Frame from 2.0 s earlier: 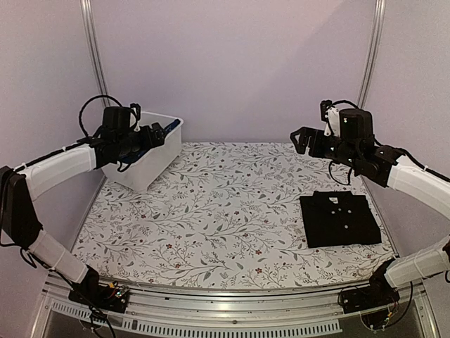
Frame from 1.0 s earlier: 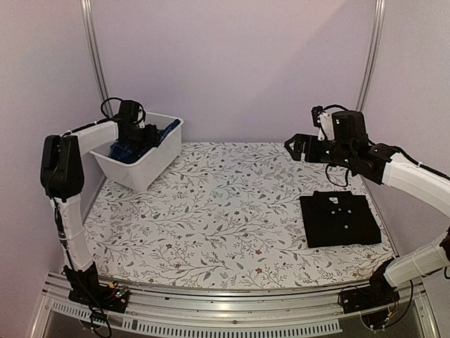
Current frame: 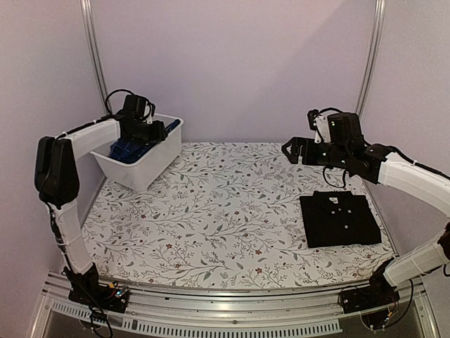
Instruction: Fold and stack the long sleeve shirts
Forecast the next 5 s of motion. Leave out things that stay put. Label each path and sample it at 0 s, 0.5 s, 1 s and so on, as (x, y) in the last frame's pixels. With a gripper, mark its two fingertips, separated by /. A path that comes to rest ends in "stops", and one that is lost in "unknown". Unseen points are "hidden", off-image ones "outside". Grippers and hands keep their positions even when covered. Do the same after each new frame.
blue plaid long sleeve shirt: (140, 144) (140, 141) (182, 168) (225, 195) (240, 236) (240, 236) (240, 236) (244, 228) (260, 203) stops
robot's left gripper: (155, 138)/(167, 135) (158, 121)/(159, 121) (172, 52)/(172, 52) (203, 17)/(204, 17) (205, 183)/(213, 182) (182, 176)/(202, 172) (166, 197)/(185, 190) (174, 199)/(190, 192) (203, 197)/(215, 193) (219, 219)/(233, 217) (214, 231)/(231, 231)
robot's right gripper: (282, 148)/(306, 150) (282, 148)/(306, 151) (282, 149)/(306, 151) (284, 145)/(308, 147) (272, 164)/(295, 163) (234, 219)/(257, 208) (181, 242)/(204, 229) (220, 225)/(220, 225) (308, 187)/(310, 187) (306, 188)/(308, 188) (304, 188)/(306, 189)

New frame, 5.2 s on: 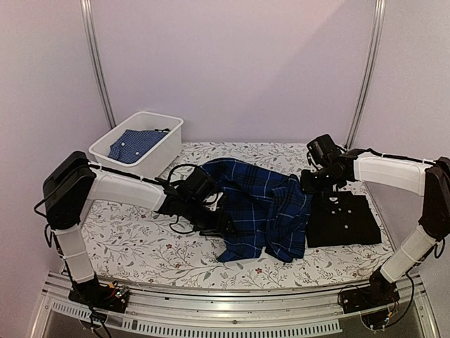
blue plaid long sleeve shirt: (260, 206) (253, 203) (236, 196) (223, 180) (208, 185) (218, 199) (217, 198) (218, 197) (222, 197) (232, 194) (237, 190)
robot's left gripper: (223, 235)/(236, 234) (190, 189)/(191, 189) (156, 129)/(156, 129) (154, 33)/(154, 33) (208, 45)/(208, 45) (265, 109)/(265, 109) (262, 97)/(262, 97) (259, 91)/(259, 90) (245, 100)/(251, 91) (178, 187)/(190, 181) (164, 224)/(176, 217)
robot's right gripper: (304, 188)/(306, 189) (308, 187)/(311, 188) (274, 216)/(277, 216) (213, 126)/(215, 126) (246, 158)/(254, 159) (249, 150)/(274, 152) (235, 136)/(260, 139) (232, 125)/(244, 127) (266, 120)/(266, 120) (285, 115)/(286, 115) (281, 113)/(282, 113)

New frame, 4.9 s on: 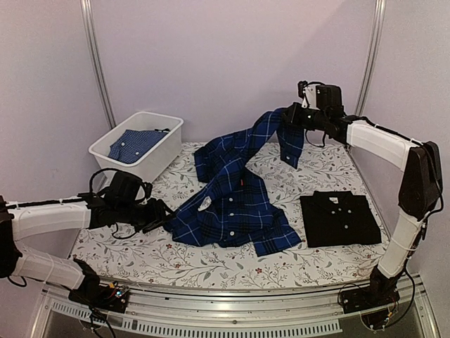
blue plaid long sleeve shirt: (237, 190) (237, 190) (237, 191) (220, 168) (221, 167) (253, 209) (253, 211) (251, 211) (252, 211) (252, 211) (250, 206)
robot's left gripper: (164, 223)/(176, 216) (159, 221)/(172, 215) (163, 222)/(172, 219) (170, 149)/(170, 149) (236, 100)/(237, 100) (295, 224)/(301, 229) (206, 187)/(219, 186) (175, 214)/(193, 212) (173, 228)/(196, 227) (190, 231)/(192, 231) (220, 191)/(223, 191)
robot's right gripper: (282, 113)/(282, 113) (280, 114)/(280, 114) (280, 114)/(280, 114) (281, 106)/(282, 106) (321, 108)/(321, 108) (328, 134)/(328, 134) (317, 156)/(331, 163) (298, 211)/(317, 215) (287, 259)/(307, 262) (288, 268)/(300, 269) (308, 209)/(308, 209)

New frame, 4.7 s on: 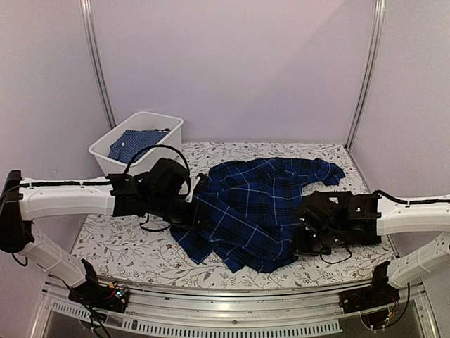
blue plaid long sleeve shirt: (252, 209) (250, 206) (250, 206) (252, 206) (264, 209) (271, 219) (268, 219) (267, 219) (248, 214) (234, 208) (226, 204)
robot's left gripper: (211, 223)/(211, 223) (185, 209)/(203, 209) (168, 211)/(193, 209) (190, 212)/(191, 212) (273, 186)/(273, 186) (225, 250)/(245, 255) (168, 212)/(184, 207) (187, 217)/(190, 216) (151, 142)/(152, 142) (153, 152)/(169, 150) (137, 193)/(155, 189)
robot's right gripper: (294, 248)/(295, 248) (310, 217)/(310, 217) (307, 220)/(307, 220) (306, 216)/(306, 217) (333, 170)/(333, 170) (328, 211)/(328, 211) (310, 220)/(311, 220) (306, 219)/(308, 219) (289, 229)/(289, 229) (274, 243)/(290, 241) (271, 254)/(289, 249)

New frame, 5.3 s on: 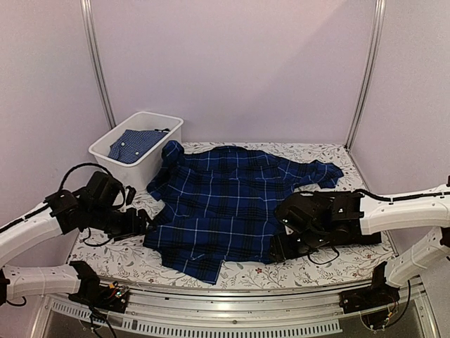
robot's left gripper: (138, 234)/(157, 229) (162, 245)/(164, 245) (165, 205)/(167, 205) (169, 237)/(177, 235) (178, 261)/(187, 259) (182, 260)/(192, 258) (184, 261)/(194, 259) (183, 259)/(193, 257) (160, 240)/(170, 236) (153, 247)/(165, 241) (162, 248)/(166, 246)
robot's right gripper: (268, 254)/(286, 250) (266, 246)/(268, 246) (278, 194)/(278, 194) (265, 205)/(277, 207) (239, 231)/(256, 225) (230, 242)/(247, 232) (244, 247)/(248, 245) (237, 265)/(239, 263) (239, 253)/(259, 248) (260, 221)/(284, 220) (252, 227)/(272, 225)

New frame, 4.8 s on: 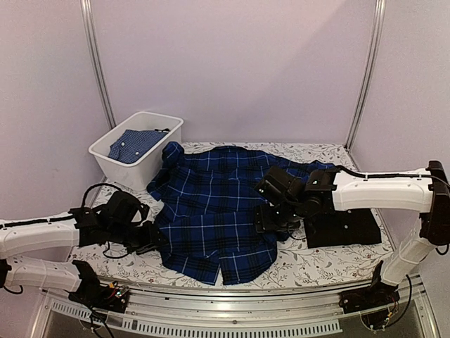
blue plaid long sleeve shirt: (228, 206) (228, 207) (230, 214) (232, 218) (232, 219) (230, 219) (227, 217) stops
robot's left gripper: (159, 246)/(169, 241) (164, 233)/(165, 233) (145, 265)/(149, 262) (151, 225)/(159, 221) (195, 205)/(201, 202) (213, 195)/(219, 193) (205, 189)/(211, 186) (203, 185)/(211, 182) (224, 181)/(233, 180) (224, 179)/(233, 178) (225, 176)/(233, 174)
robot's right gripper: (254, 223)/(277, 222) (270, 232)/(272, 232) (295, 286)/(304, 284) (288, 258)/(309, 260) (290, 278)/(302, 280) (280, 270)/(296, 273) (277, 178)/(291, 186) (308, 173)/(320, 182) (341, 168)/(349, 177) (335, 171)/(343, 178) (338, 165)/(338, 165)

